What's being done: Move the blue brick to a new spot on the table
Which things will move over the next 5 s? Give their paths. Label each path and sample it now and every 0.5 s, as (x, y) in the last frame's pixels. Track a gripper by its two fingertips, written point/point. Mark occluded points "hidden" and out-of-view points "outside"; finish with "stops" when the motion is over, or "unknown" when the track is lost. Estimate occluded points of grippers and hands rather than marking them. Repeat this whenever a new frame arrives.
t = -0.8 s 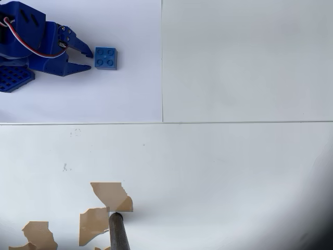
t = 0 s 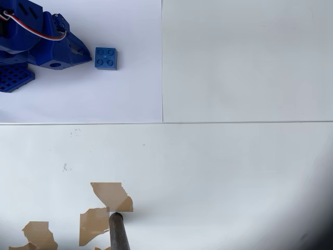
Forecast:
blue brick: (106, 58) (106, 58) (106, 58) (106, 58) (106, 58) (106, 57) (107, 55) (100, 56) hidden hidden hidden
gripper: (91, 57)/(90, 57) (90, 60)/(90, 60) (90, 63)/(90, 63) (82, 64)/(82, 64) (87, 55)/(87, 48) (109, 71)/(110, 47) (107, 68)/(108, 46) (104, 66)/(105, 53) (123, 62)/(125, 48) (163, 58)/(164, 43) (191, 59)/(193, 45)

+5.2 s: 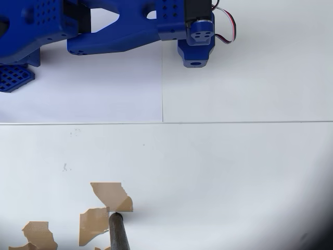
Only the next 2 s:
gripper: (194, 58)/(195, 45) (195, 63)/(199, 32) (168, 35)/(172, 6) (91, 57)/(91, 55) (79, 61)/(79, 60)

